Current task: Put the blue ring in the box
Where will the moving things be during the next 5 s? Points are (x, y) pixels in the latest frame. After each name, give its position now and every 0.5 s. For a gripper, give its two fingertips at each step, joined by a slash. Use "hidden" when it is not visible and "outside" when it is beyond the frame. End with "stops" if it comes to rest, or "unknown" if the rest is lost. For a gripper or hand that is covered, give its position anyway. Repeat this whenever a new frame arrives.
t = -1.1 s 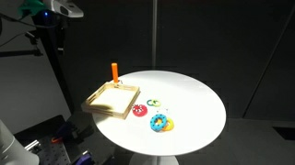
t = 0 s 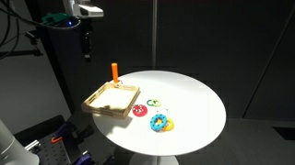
gripper: (88, 63)/(89, 56) (115, 75)/(115, 68) (132, 96)/(134, 87) (135, 99)/(137, 90) (140, 100)/(144, 90) (147, 108)/(151, 97) (156, 116)/(158, 105) (159, 119)/(160, 109) (163, 123)/(163, 114) (165, 121)/(165, 117) (166, 122)/(166, 118)

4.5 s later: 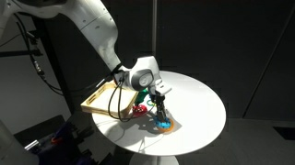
blue ring: (163, 122) (163, 124) (164, 125) (163, 126) (163, 126) (163, 127) (163, 127) (163, 124) (160, 113) (148, 102) (135, 94)
gripper: (165, 121)/(165, 117) (166, 122)/(166, 118) (164, 110)/(164, 107) (160, 107)/(161, 103) (161, 112)/(163, 104) (161, 120)/(163, 112) (161, 126)/(163, 118) (164, 122)/(165, 118) (161, 110)/(162, 107) (149, 100)/(150, 97) (136, 89)/(137, 87)

